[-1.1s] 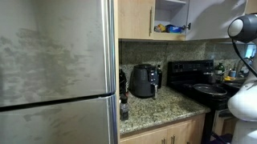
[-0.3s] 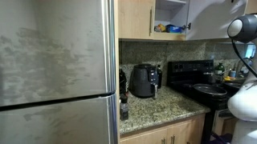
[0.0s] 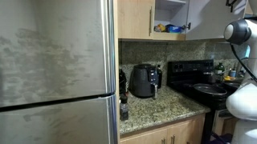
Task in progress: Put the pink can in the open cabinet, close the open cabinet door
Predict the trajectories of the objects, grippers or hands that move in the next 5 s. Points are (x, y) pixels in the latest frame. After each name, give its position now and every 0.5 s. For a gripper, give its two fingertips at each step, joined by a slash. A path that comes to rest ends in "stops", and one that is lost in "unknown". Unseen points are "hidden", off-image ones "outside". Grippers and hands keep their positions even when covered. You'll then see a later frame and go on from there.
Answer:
light wood cabinet door: (216, 18) (216, 18) (216, 18) (215, 18) (214, 18) (212, 18) (209, 18) (203, 18) (194, 18) (191, 18) (180, 19)
gripper: (253, 7)/(233, 12) outside/(242, 8) outside/(250, 15) outside/(254, 15) outside outside/(250, 14) (250, 9)/(236, 6) (233, 4)/outside (217, 3)/outside (213, 6)/(201, 1) (188, 14)/(178, 10)

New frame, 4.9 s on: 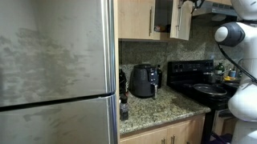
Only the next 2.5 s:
light wood cabinet door: (181, 19) (176, 19) (175, 19) (173, 19) stops
gripper: (191, 14)/(180, 9) (180, 16)/(170, 12) (177, 18)/(169, 13) (180, 20)/(171, 16) (179, 21)/(170, 17) (177, 21)/(169, 17)

